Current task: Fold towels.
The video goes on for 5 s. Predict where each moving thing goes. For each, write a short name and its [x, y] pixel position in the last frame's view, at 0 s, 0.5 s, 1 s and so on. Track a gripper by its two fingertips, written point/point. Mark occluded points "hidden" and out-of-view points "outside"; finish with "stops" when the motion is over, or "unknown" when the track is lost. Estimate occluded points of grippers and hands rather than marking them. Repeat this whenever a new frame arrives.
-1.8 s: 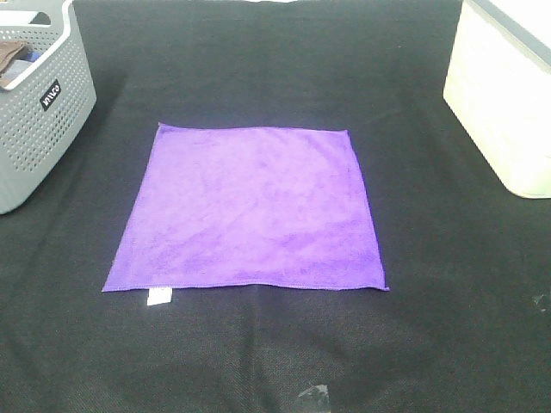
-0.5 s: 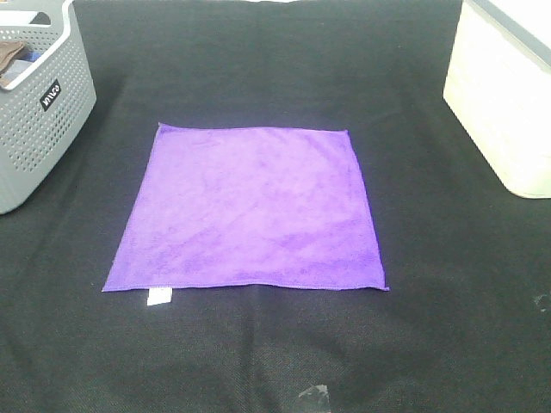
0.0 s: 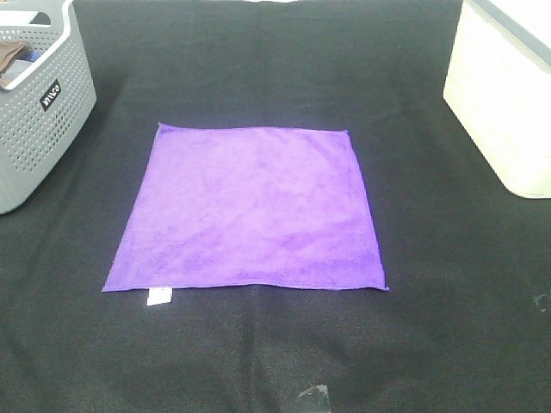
left gripper: outside outside outside outside outside [35, 170]/[0, 182] [84, 198]/[14, 212] [114, 215]/[43, 232] [138, 229]/[72, 250] [144, 243]/[80, 260] [171, 249]/[107, 260]
right gripper: outside outside outside outside outside [399, 166]/[476, 182] [356, 190]/[422, 218] [352, 218]/[416, 243] [355, 243]/[418, 262] [355, 243]/[417, 262] [350, 238]/[408, 261]

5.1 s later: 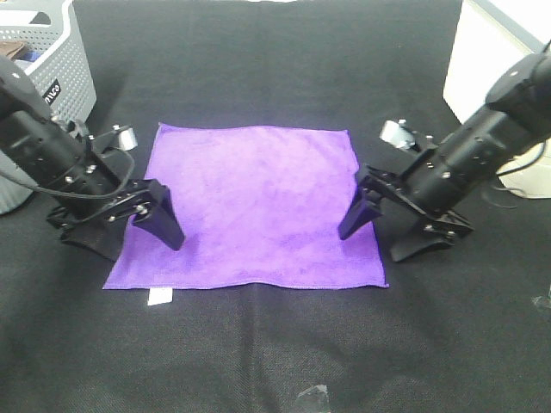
purple towel: [250, 209] [251, 209] [252, 211] [252, 213] [253, 216] [250, 187] [253, 160] [254, 152] stops
left gripper: [179, 247]/[115, 260] [198, 248]/[135, 256] [193, 253]/[146, 258] [182, 260]/[153, 262] [172, 267]/[161, 265] [168, 205]/[160, 204] [185, 152]/[178, 152] [198, 135]/[191, 136] [207, 131]/[198, 133] [194, 145]/[161, 148] [171, 141]/[135, 150]
right gripper: [342, 237]/[394, 259] [318, 239]/[364, 255] [319, 244]/[354, 254] [327, 249]/[349, 253] [335, 253]/[344, 252] [332, 188]/[339, 187] [333, 136]/[340, 136] [329, 123]/[337, 122] [336, 132]/[343, 132] [335, 139]/[364, 144] [335, 109]/[371, 115]

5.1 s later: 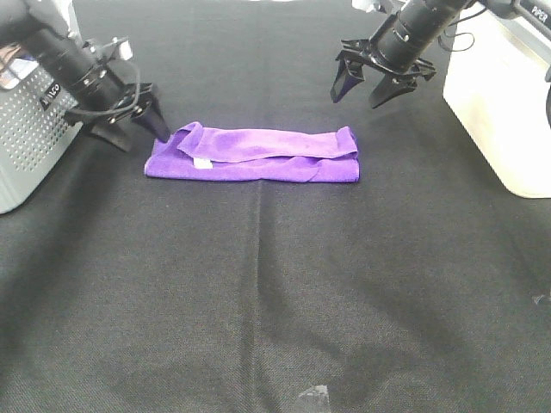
purple towel: [253, 156] [253, 156] [254, 156] [260, 156] [255, 155] [239, 148] [256, 151] [273, 153] [273, 152] stops
left gripper: [165, 139]/[128, 150] [177, 143]/[140, 155] [193, 147]/[155, 160] [218, 151]/[184, 158] [192, 154]/[184, 155] [194, 125]/[187, 127] [261, 120]/[239, 123] [321, 116]/[285, 118] [237, 98]/[193, 88] [167, 81]/[116, 62] [153, 67]/[100, 51]
right gripper: [335, 101]/[373, 107] [335, 102]/[373, 108] [335, 102]/[373, 108] [335, 102]/[373, 108] [336, 97]/[374, 104] [345, 67]/[387, 72] [351, 33]/[394, 40] [352, 3]/[397, 11] [293, 23]/[332, 35] [250, 48]/[284, 62] [271, 88]/[302, 100]

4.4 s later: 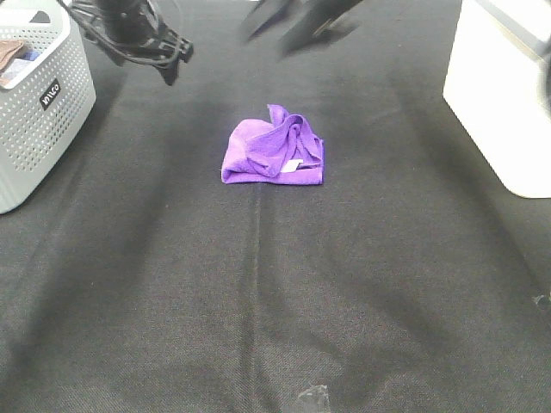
left gripper: [170, 83]/[120, 65] [156, 70]/[103, 54] [141, 57]/[87, 43] [139, 55]/[84, 41] [136, 54]/[83, 43] outside outside outside outside outside outside
right gripper: [245, 40]/[281, 54] [266, 80]/[299, 92] [287, 119]/[317, 130] [306, 99]/[330, 117] [329, 43]/[371, 54] outside outside outside outside outside outside

